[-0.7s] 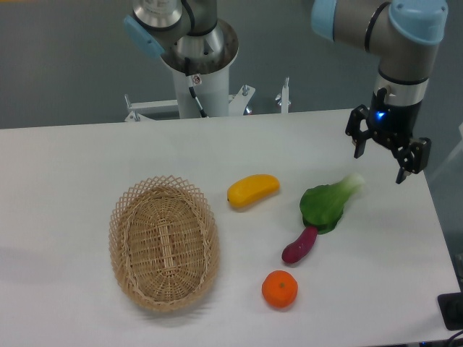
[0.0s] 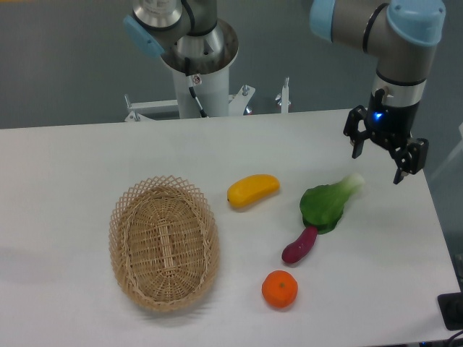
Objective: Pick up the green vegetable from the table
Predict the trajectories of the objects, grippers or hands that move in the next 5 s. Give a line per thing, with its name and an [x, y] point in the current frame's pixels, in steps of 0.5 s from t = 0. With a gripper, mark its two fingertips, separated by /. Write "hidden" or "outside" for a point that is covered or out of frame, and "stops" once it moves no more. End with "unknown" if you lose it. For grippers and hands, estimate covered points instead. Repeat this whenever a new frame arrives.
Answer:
green bok choy: [328, 204] [328, 204] [328, 204] [328, 204] [328, 204] [328, 204] [328, 204] [328, 204] [329, 204] [334, 205] [344, 203]
gripper: [396, 180]/[358, 157] [389, 180]/[352, 157] [390, 178]/[356, 153] [391, 176]/[359, 150] [383, 189]/[355, 162] [380, 198]/[353, 172] [369, 197]/[343, 172] [365, 192]/[339, 167] [358, 190]/[345, 179] [361, 188]/[352, 180] [379, 185]/[368, 177]

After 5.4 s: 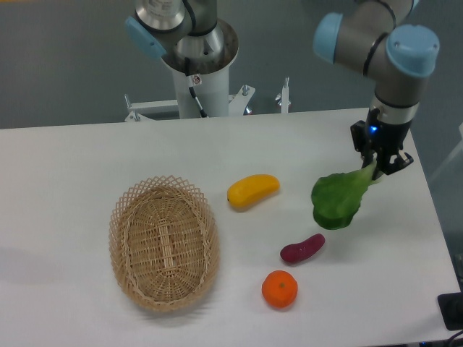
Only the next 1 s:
green bok choy: [342, 197] [322, 199] [323, 202]
gripper: [377, 174]/[366, 165] [353, 177]/[340, 169] [356, 179]/[343, 171]

